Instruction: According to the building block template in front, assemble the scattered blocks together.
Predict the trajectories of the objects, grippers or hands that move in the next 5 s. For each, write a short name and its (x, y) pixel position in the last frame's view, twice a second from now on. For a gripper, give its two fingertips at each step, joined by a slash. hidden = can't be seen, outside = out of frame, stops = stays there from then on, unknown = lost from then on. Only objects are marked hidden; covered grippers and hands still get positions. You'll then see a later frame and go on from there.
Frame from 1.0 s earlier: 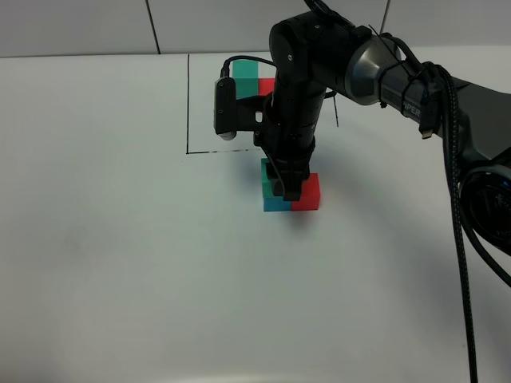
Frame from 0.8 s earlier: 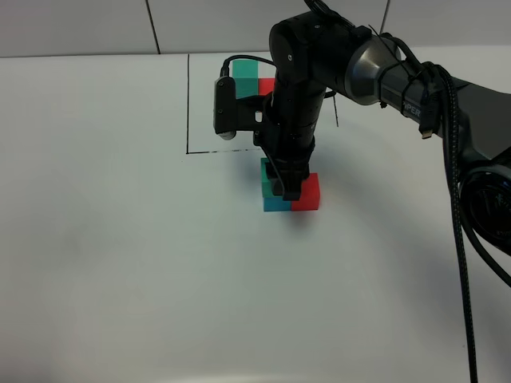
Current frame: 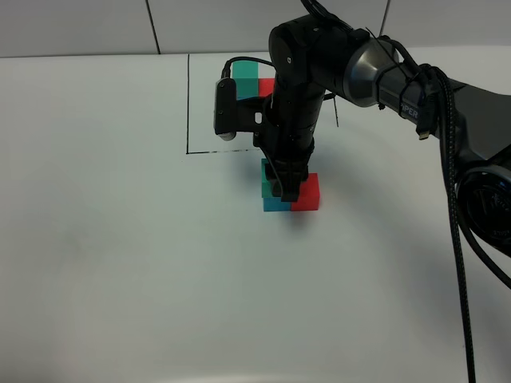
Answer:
black robot gripper: (289, 200)/(283, 176) (289, 200)/(283, 176) (282, 205)/(281, 171) (330, 187)/(323, 163) (377, 170)/(366, 156) (425, 152)/(408, 149) (476, 87)/(457, 85) (509, 112)/(499, 106) outside outside outside

